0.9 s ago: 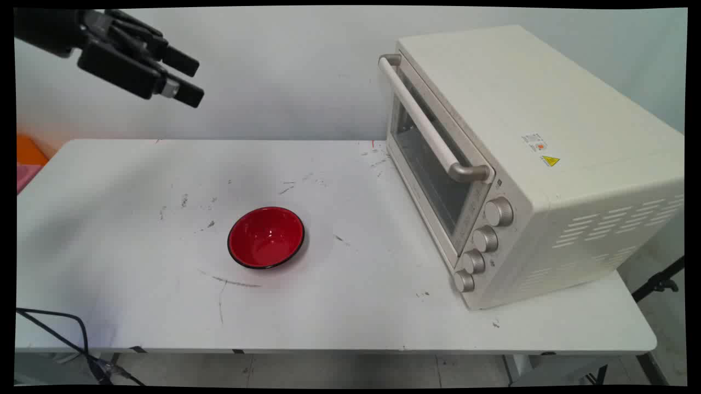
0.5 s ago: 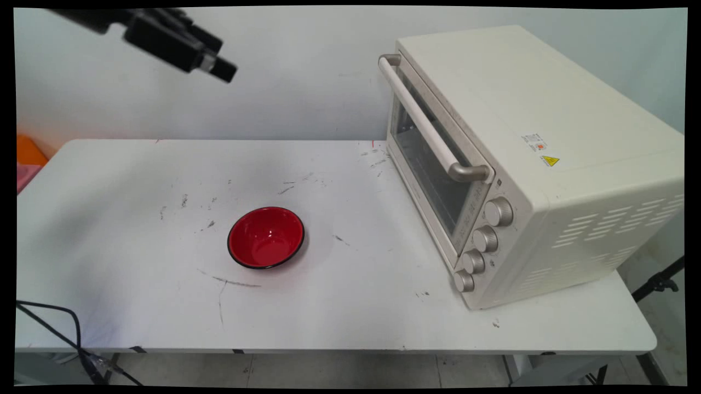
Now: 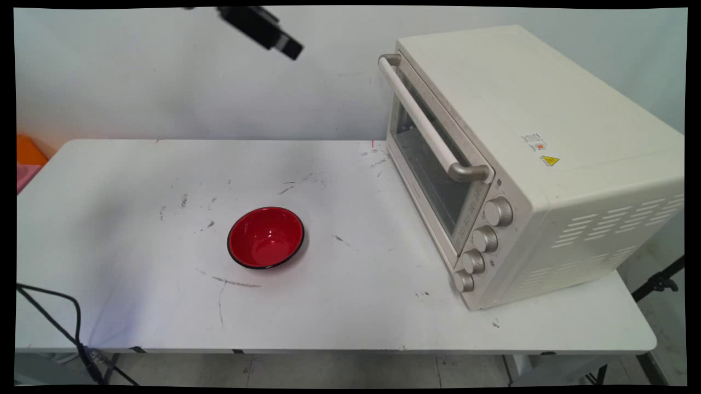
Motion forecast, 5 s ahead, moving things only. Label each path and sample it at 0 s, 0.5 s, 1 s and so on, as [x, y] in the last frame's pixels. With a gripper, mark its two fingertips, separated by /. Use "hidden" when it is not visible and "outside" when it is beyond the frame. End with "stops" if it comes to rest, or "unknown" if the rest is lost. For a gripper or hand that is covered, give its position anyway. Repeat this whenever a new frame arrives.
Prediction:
toaster oven glass door with handle: [430, 153] [430, 153] [430, 153] [430, 153] [430, 153] [430, 153] [428, 154] [420, 158] [410, 163] [393, 170] [379, 179]
black robot gripper: [300, 53]/[279, 24] [359, 55]/[337, 27] [390, 74]/[372, 51] [410, 88]/[398, 72] [419, 94]/[411, 84] [424, 101]/[418, 92] [420, 108]/[415, 99] [405, 113]/[400, 104] [384, 120]/[379, 112] [360, 135]/[356, 127] [337, 151]/[334, 142]

